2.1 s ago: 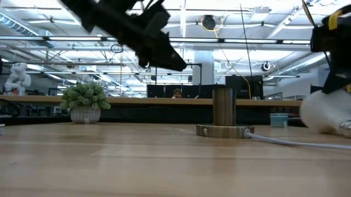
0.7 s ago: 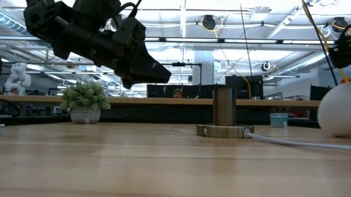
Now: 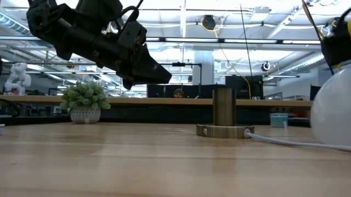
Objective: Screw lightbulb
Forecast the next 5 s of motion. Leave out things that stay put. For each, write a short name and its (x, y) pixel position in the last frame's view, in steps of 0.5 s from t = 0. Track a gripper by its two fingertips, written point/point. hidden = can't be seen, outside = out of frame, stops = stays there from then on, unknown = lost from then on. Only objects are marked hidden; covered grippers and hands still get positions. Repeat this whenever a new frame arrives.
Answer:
white lightbulb: (344, 109) hidden (337, 108) (293, 98) (268, 25) (226, 19) (206, 43) (207, 49) (208, 54) (204, 56) (204, 54)
robot's left gripper: (170, 81)/(171, 77) (169, 81)/(171, 77) (164, 89)/(166, 85) (164, 90)/(165, 86) (164, 90)/(166, 86) (175, 73)/(177, 68) (200, 80)/(201, 76) (201, 76)/(201, 70) (201, 74)/(202, 67) (201, 67)/(202, 60) (199, 73)/(200, 67)
robot's right gripper: outside outside outside (320, 141)/(309, 136) (269, 39)/(270, 42) (221, 43)/(219, 50) (203, 74)/(200, 80) (201, 79)/(199, 87) (202, 77)/(199, 86) (207, 84)/(203, 91) (212, 86)/(209, 90)

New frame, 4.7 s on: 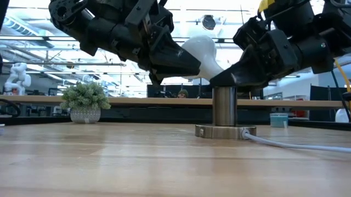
white lightbulb: (202, 59) (206, 50) (214, 47) (215, 48) (217, 48) (189, 96) (210, 108) (224, 110) (219, 109) (193, 110) (161, 112)
metal lamp socket base with cord: (225, 117) (227, 117) (228, 117) (229, 117) (230, 117) (231, 117) (245, 118) stops
robot's left gripper: (199, 73)/(199, 66) (199, 74)/(200, 68) (204, 62)/(205, 55) (204, 62)/(205, 55) (209, 53)/(210, 46) (208, 54)/(210, 47) (205, 64)/(206, 58) (206, 63)/(207, 58) (173, 50)/(174, 45) (155, 52)/(156, 48) (153, 55)/(154, 51)
robot's right gripper: (210, 82)/(206, 88) (211, 86)/(209, 89) (213, 90)/(210, 93) (214, 84)/(210, 87) (217, 84)/(213, 87) (214, 76)/(209, 81) (212, 72)/(208, 75) (227, 58)/(223, 60) (234, 70)/(224, 75) (166, 69)/(172, 71) (194, 64)/(190, 66)

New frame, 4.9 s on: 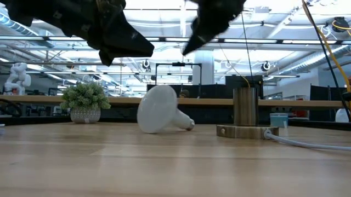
white lightbulb: (161, 112) (158, 112) (155, 113) (161, 113) (167, 113) (187, 94) (210, 70) (233, 45) (233, 41) (232, 36) (231, 31)
robot's left gripper: (153, 54)/(154, 50) (150, 60)/(151, 57) (146, 68)/(147, 65) (145, 69)/(146, 66) (145, 69)/(147, 65) (146, 71)/(148, 67) (146, 71)/(147, 68) (144, 70)/(146, 67) (171, 73)/(173, 67) (221, 51)/(223, 47) (221, 55)/(223, 51)
robot's right gripper: (186, 51)/(184, 54) (168, 75)/(169, 76) (158, 67)/(162, 70) (160, 72)/(173, 79) (167, 109)/(184, 112) (165, 126)/(177, 126) (184, 114)/(189, 114) (235, 61)/(238, 64) (248, 28)/(245, 37) (236, 31)/(233, 38) (217, 52)/(215, 57)

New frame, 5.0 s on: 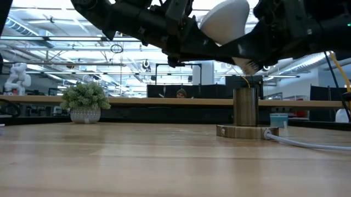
white lightbulb: (231, 31) (234, 40) (237, 49) (238, 49) (239, 50) (240, 50) (237, 51) (238, 46) (240, 41) (243, 37) (245, 32)
robot's left gripper: (221, 55)/(223, 51) (220, 56)/(222, 53) (223, 62)/(225, 58) (230, 69)/(232, 65) (231, 68)/(233, 64) (231, 67)/(233, 63) (227, 72)/(230, 68) (231, 66)/(234, 62) (232, 64)/(234, 60) (237, 62)/(244, 51) (248, 63)/(256, 53)
robot's right gripper: (217, 52)/(215, 57) (218, 69)/(217, 74) (225, 79)/(224, 84) (228, 82)/(226, 87) (232, 85)/(228, 87) (233, 85)/(228, 88) (237, 84)/(231, 88) (234, 85)/(231, 86) (231, 81)/(229, 83) stops

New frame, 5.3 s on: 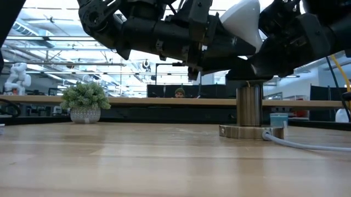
white lightbulb: (245, 28) (246, 11) (231, 12) (233, 13) (235, 14) (245, 22) (259, 27) (263, 36) (260, 45) (258, 47) (257, 47)
robot's left gripper: (247, 63)/(255, 51) (250, 34)/(257, 19) (250, 36)/(257, 21) (249, 38)/(256, 24) (248, 34)/(255, 19) (248, 36)/(255, 23) (271, 54)/(283, 43) (268, 65)/(279, 57) (264, 73)/(275, 66) (263, 74)/(275, 68) (262, 78)/(273, 72)
robot's right gripper: (230, 73)/(227, 76) (229, 70)/(226, 74) (228, 82)/(225, 83) (240, 66)/(237, 69) (261, 68)/(256, 72) (319, 85)/(313, 89) (297, 69)/(294, 73) (294, 70)/(292, 74) (292, 81)/(290, 84) (279, 58)/(277, 61) (278, 51)/(275, 56)

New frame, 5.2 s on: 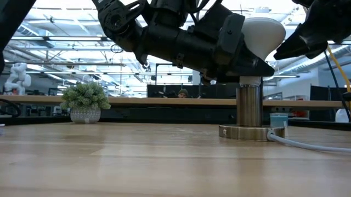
robot's left gripper: (263, 78)/(274, 72) (264, 82)/(273, 74) (264, 85)/(271, 75) (265, 83)/(273, 73) (268, 77)/(276, 70) (267, 78)/(277, 74) (266, 78)/(275, 75) (264, 78)/(275, 75) (264, 81)/(276, 76) (261, 82)/(278, 75) (252, 80)/(266, 73)

